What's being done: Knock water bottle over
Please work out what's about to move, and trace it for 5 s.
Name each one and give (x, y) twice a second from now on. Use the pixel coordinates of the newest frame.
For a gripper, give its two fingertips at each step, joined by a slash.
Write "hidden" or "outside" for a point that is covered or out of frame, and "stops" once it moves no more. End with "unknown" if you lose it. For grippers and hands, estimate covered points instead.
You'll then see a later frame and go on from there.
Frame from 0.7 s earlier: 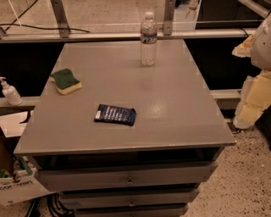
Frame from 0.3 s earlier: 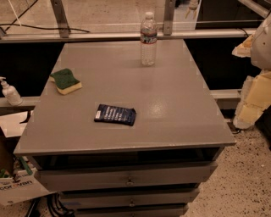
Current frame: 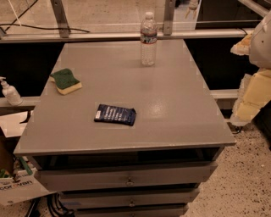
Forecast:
robot gripper: (237, 124)/(234, 117) (209, 107)/(206, 102) (184, 92)/(182, 88) (165, 80)/(164, 76) (156, 72)/(155, 68) (154, 69)/(153, 64) (152, 65)/(151, 61) (147, 60)/(147, 56) (142, 55)/(143, 51) (139, 51)/(140, 46) (138, 49)/(140, 44)

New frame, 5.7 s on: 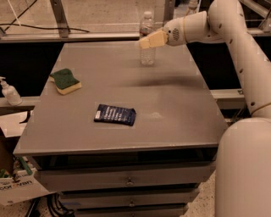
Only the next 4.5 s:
clear plastic water bottle: (147, 40) (148, 40) (149, 41) (148, 41) (148, 41) (114, 53) (104, 61) (106, 59) (107, 55) (108, 52)
robot gripper: (137, 46)/(140, 41) (140, 48)/(143, 42) (141, 50)/(144, 42) (141, 47)/(144, 35) (138, 44)/(145, 26) (129, 46)/(139, 27) (128, 47)/(135, 28) (134, 48)/(140, 29) (137, 49)/(144, 28) (139, 50)/(146, 28)

